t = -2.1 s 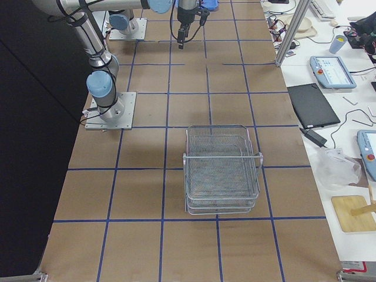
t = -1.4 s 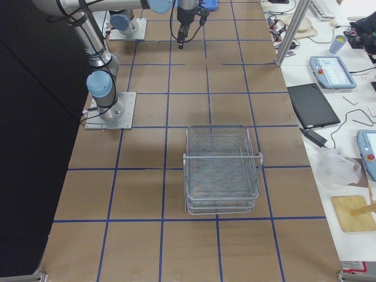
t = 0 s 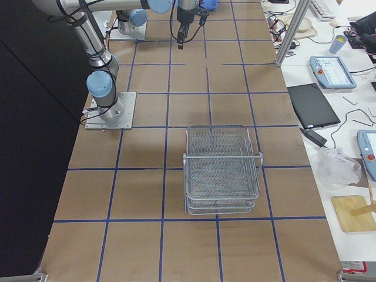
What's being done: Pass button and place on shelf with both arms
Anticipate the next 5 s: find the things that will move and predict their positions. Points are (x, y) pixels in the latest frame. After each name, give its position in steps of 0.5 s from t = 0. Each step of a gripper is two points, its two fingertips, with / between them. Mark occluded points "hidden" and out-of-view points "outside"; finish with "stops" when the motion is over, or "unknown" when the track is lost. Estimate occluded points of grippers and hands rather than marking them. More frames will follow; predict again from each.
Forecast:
robot's left gripper: outside outside outside outside outside outside (193, 6)/(192, 4) (193, 8)/(193, 5) (194, 10)/(194, 6) (197, 14)/(197, 10) (196, 15)/(197, 11)
robot's right gripper: (185, 38)/(181, 49) (185, 39)/(180, 49) (184, 40)/(179, 50) (187, 40)/(178, 51) (194, 30)/(180, 40) (199, 16)/(183, 24) (205, 13)/(188, 19) (206, 21)/(189, 24) (207, 21)/(190, 21) stops

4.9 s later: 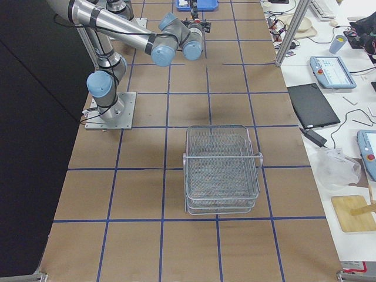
robot's right gripper: (206, 21)/(189, 19) (203, 22)/(186, 20) (199, 22)/(182, 21) (197, 19)/(181, 17) (196, 18)/(180, 16) (195, 18)/(179, 16) (197, 16)/(180, 14) (194, 15)/(177, 14) (192, 17)/(175, 15) (193, 15)/(176, 12) (192, 18)/(175, 16)

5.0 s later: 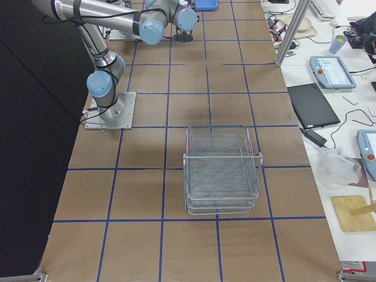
robot's right gripper: (192, 18)/(175, 16) (192, 16)/(175, 14) (194, 15)/(177, 14) (195, 17)/(178, 16) (195, 19)/(178, 17) (196, 19)/(179, 17) (195, 18)/(178, 17) (193, 18)/(180, 17) (191, 17)/(183, 17) stops

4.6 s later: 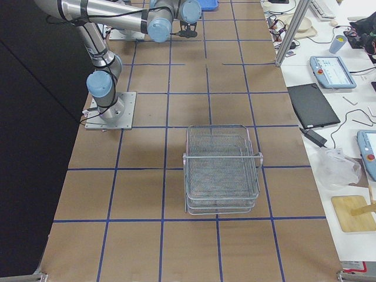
red-capped push button: hidden hidden hidden hidden (194, 68) (205, 92) (214, 113) (217, 125) (219, 136) stops
robot's left gripper: (195, 13)/(195, 8) (195, 13)/(195, 2) (201, 10)/outside (212, 9)/(215, 1) outside outside outside outside stops
robot's right gripper: (191, 17)/(183, 17) (191, 18)/(184, 17) (195, 27)/(188, 28) (200, 42)/(193, 46) (199, 67)/(195, 73) (210, 91)/(209, 98) (221, 115)/(222, 122) (224, 128)/(226, 134) (220, 134)/(222, 141) (219, 123)/(223, 140) (223, 84)/(225, 99)

